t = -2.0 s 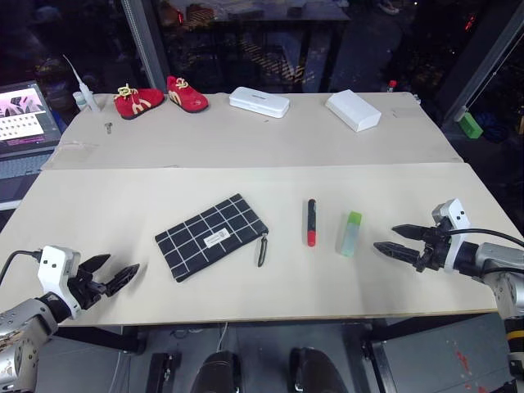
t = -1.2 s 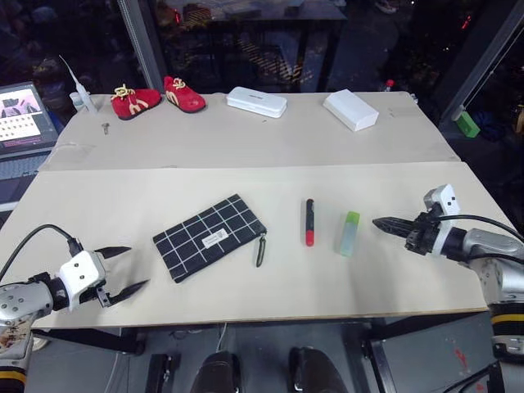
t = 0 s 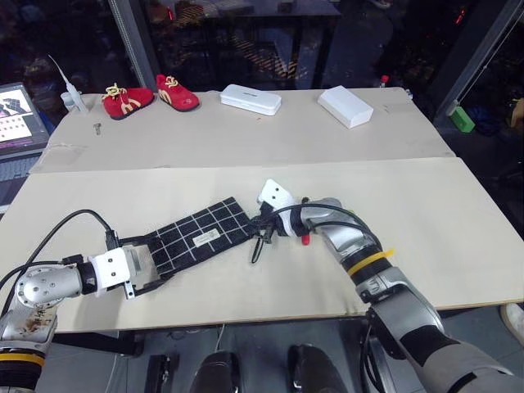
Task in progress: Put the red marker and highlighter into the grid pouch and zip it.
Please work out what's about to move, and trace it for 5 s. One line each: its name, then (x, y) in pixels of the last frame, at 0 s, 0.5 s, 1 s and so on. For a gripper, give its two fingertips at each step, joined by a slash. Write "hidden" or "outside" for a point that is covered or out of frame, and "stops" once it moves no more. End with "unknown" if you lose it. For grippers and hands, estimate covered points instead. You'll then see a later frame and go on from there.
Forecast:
black grid pouch: (201, 237) (199, 237) (199, 239) (202, 238) (204, 237) (206, 233) (214, 217) (219, 203) stops
left gripper: (158, 238)/(172, 276) (158, 238)/(173, 276) (158, 240)/(170, 277) (166, 238)/(173, 274) (175, 253)/(178, 269) (177, 257)/(178, 260) (181, 236)/(183, 239) (185, 219)/(187, 222) (187, 223)/(189, 228) stops
right gripper: (245, 226)/(243, 228) (237, 214)/(236, 217) (239, 233)/(238, 236) (242, 233)/(241, 236) (243, 233)/(242, 237) (245, 228)/(243, 232) (263, 207)/(254, 215) (279, 187)/(262, 199) (267, 197)/(253, 207) (256, 205)/(253, 208) (230, 213)/(227, 215)

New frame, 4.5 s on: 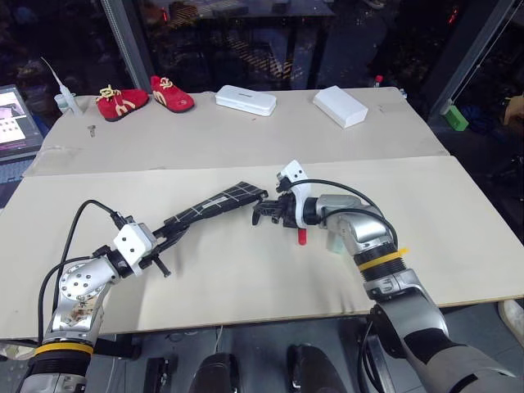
black grid pouch: (216, 205) (218, 204) (220, 203) (223, 204) (226, 206) (231, 206) stops
green highlighter: (341, 232) (341, 232) (341, 232) (346, 233) (349, 234) (347, 233) (347, 233) (346, 230) (301, 193) (288, 210) (278, 206)
left gripper: (186, 223)/(188, 228) (187, 222)/(190, 226) (189, 220)/(191, 224) (192, 220)/(195, 224) (194, 225)/(196, 229) (200, 224)/(202, 229) stops
right gripper: (256, 205)/(253, 208) (230, 213)/(227, 215) (203, 220)/(200, 222) (223, 219)/(212, 243) (334, 210)/(312, 220) (359, 223)/(338, 226) (358, 236)/(336, 236) (353, 238)/(341, 240) (311, 189)/(306, 203) (295, 203)/(292, 217) (284, 201)/(281, 214)

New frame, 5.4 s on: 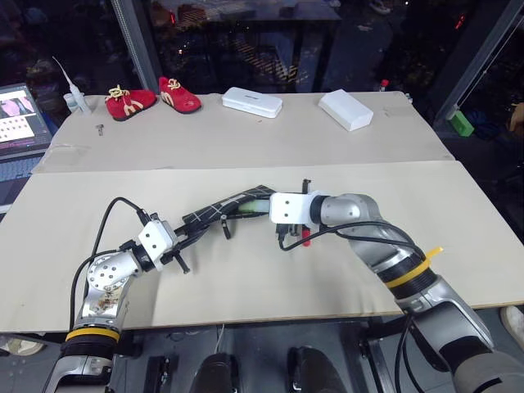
black grid pouch: (233, 207) (231, 207) (234, 206) (237, 208) (238, 208) (238, 208) (238, 208) (239, 207) (246, 210) (247, 210) (250, 213)
red and black marker: (306, 223) (307, 223) (307, 223) (307, 223) (309, 223) (317, 215) (307, 204) (290, 202) (269, 210) (250, 215) (253, 213)
left gripper: (205, 224)/(207, 228) (205, 221)/(208, 226) (206, 220)/(208, 224) (205, 222)/(207, 226) (205, 222)/(207, 226) (205, 222)/(207, 226) (205, 221)/(208, 225) (206, 220)/(209, 224) (215, 223)/(217, 227) stops
right gripper: (263, 201)/(261, 213) (238, 205)/(237, 216) (273, 190)/(264, 213) (310, 198)/(292, 219) (313, 218)/(297, 225) (318, 214)/(310, 218) (312, 201)/(308, 209) (292, 197)/(291, 208) (269, 206)/(269, 215) (241, 213)/(240, 223) (289, 223)/(281, 239)

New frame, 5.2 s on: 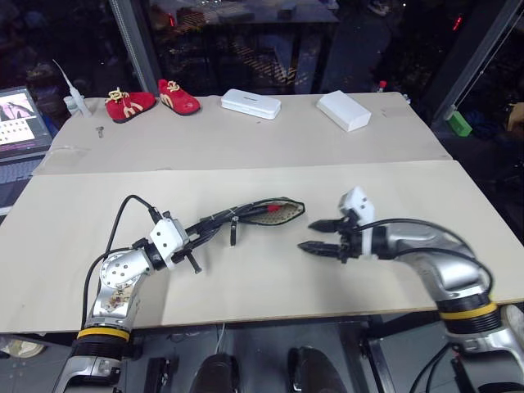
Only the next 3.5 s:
black grid pouch: (251, 214) (252, 210) (253, 208) (254, 208) (258, 208) (260, 207) (272, 218) (291, 233)
left gripper: (219, 223)/(221, 228) (220, 221)/(223, 225) (220, 221)/(223, 225) (221, 221)/(223, 226) (223, 223)/(225, 228) (225, 224)/(228, 229) (237, 225)/(240, 236) (255, 221)/(261, 251)
right gripper: (308, 227)/(297, 246) (242, 223)/(227, 238) (239, 217)/(231, 226) (257, 213)/(255, 216) (310, 207)/(308, 210) (332, 208)/(325, 214) (351, 223)/(338, 234) (355, 238)/(341, 251)

